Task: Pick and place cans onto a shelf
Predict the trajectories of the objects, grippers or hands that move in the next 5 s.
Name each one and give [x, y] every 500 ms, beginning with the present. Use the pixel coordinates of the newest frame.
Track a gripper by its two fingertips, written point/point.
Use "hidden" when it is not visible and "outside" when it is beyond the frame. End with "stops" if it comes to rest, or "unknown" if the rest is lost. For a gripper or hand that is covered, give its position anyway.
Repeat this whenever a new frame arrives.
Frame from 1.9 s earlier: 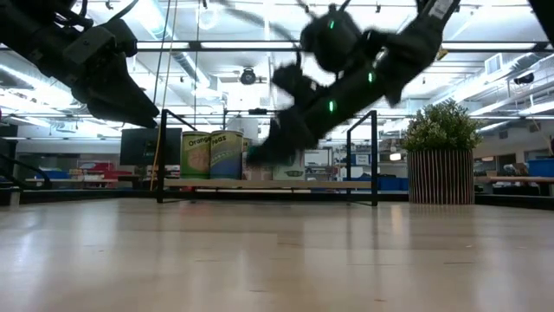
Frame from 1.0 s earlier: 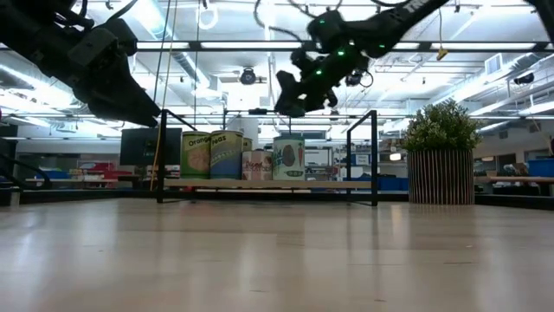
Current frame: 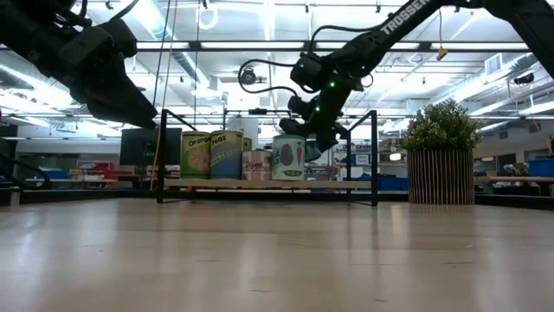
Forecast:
green tuna can: [306, 151] [304, 147] [302, 143] [299, 137] [301, 145] [304, 153] [298, 145] [305, 146] [315, 165] [316, 167] [317, 170]
robot's right gripper: [290, 160]/[309, 160] [288, 157]/[306, 157] [288, 154]/[307, 154] [282, 142]/[300, 146] [289, 159]/[305, 161] [291, 169]/[305, 171] [282, 156]/[295, 156] [298, 156]/[300, 155] [307, 171]/[305, 169] stops

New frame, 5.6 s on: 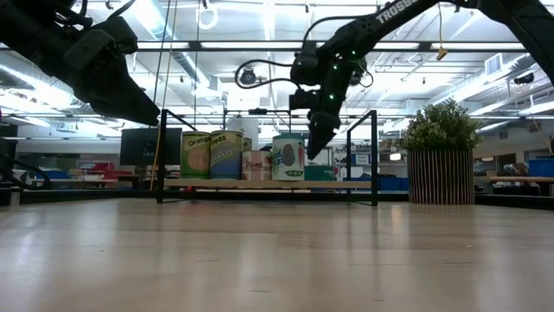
robot's right gripper: [308, 159]/[306, 155] [314, 160]/[318, 152] [317, 164]/[321, 157] [324, 173]/[325, 164] [325, 172]/[326, 165] [323, 173]/[336, 167] [323, 169]/[339, 164] [314, 140]/[325, 136] [322, 114]/[326, 110] [305, 130]/[307, 121] [288, 185]/[294, 166]

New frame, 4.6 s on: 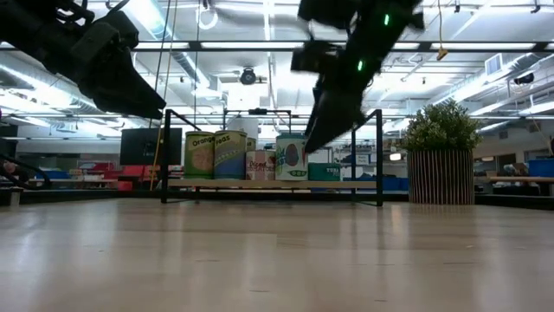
robot's left gripper: [163, 116]/[165, 106] [163, 116]/[166, 106] [163, 116]/[165, 106] [162, 116]/[165, 106] [162, 95]/[160, 82] [157, 75]/[149, 57] [145, 66]/[136, 49] [139, 64]/[134, 54] [139, 62]/[139, 54] stops
robot's right gripper: [305, 150]/[306, 134] [287, 184]/[293, 165] [286, 185]/[293, 168] [287, 185]/[293, 169] [295, 148]/[302, 143] [335, 72]/[331, 90] [369, 61]/[360, 82] [396, 76]/[387, 96] [408, 79]/[405, 100] [415, 71]/[415, 95] [415, 71]/[415, 95]

